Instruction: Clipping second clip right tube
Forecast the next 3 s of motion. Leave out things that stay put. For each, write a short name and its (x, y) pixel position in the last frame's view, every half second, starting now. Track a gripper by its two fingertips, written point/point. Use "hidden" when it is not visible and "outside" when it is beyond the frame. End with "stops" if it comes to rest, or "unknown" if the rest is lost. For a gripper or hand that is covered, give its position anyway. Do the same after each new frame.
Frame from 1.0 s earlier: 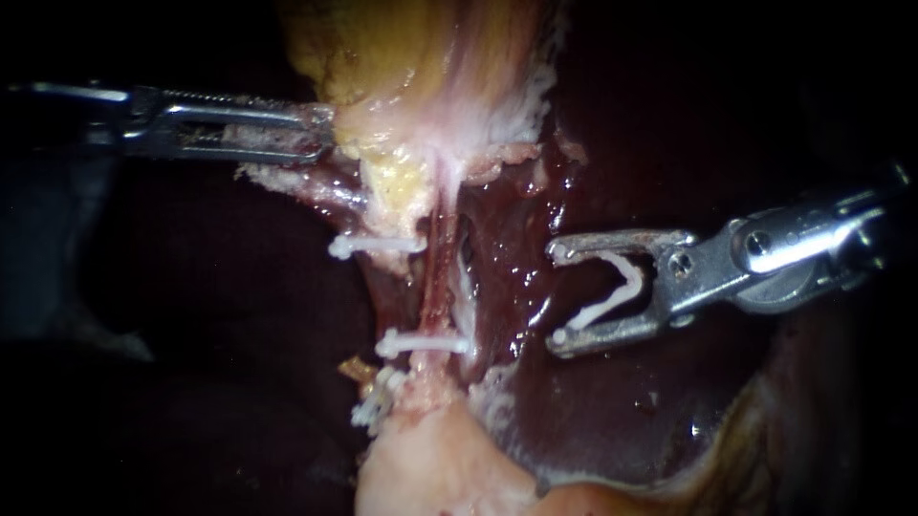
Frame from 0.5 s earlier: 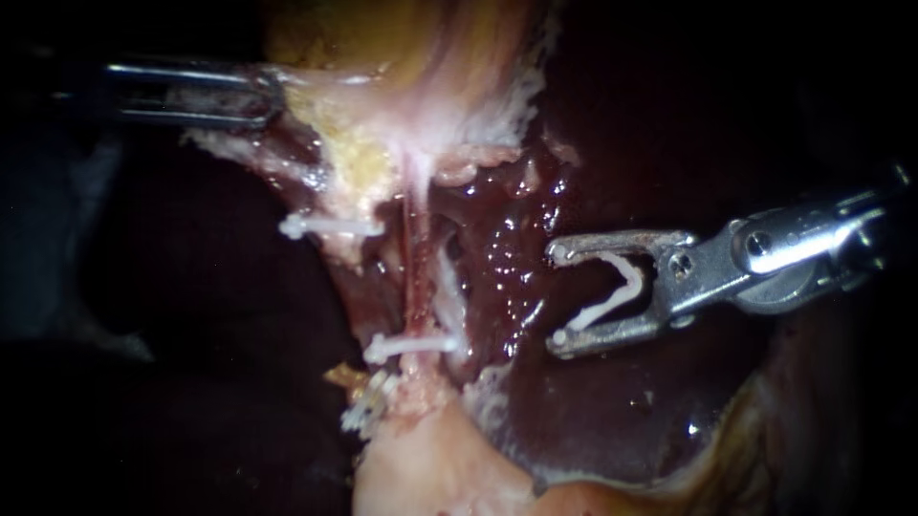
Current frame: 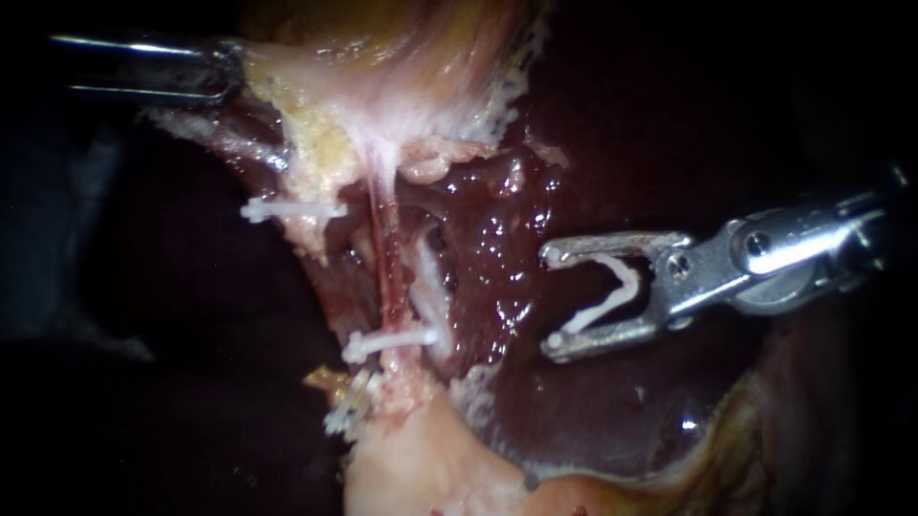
white surgical clip: (598, 292) (516, 305) (450, 308) (422, 333) (393, 357) (373, 374) (367, 360)
thin red tube: (389, 261) (393, 262) (393, 264) (389, 268) (385, 272) stops
closed white clip: (392, 341) (394, 343) (393, 344) (386, 354) (380, 363) (370, 375) (372, 367)
right gripper: (544, 254)/(545, 350) (463, 269)/(462, 360) (410, 274)/(397, 360) (376, 301)/(367, 386) (341, 329)/(338, 412) (316, 353)/(319, 429) (311, 348)/(312, 389)

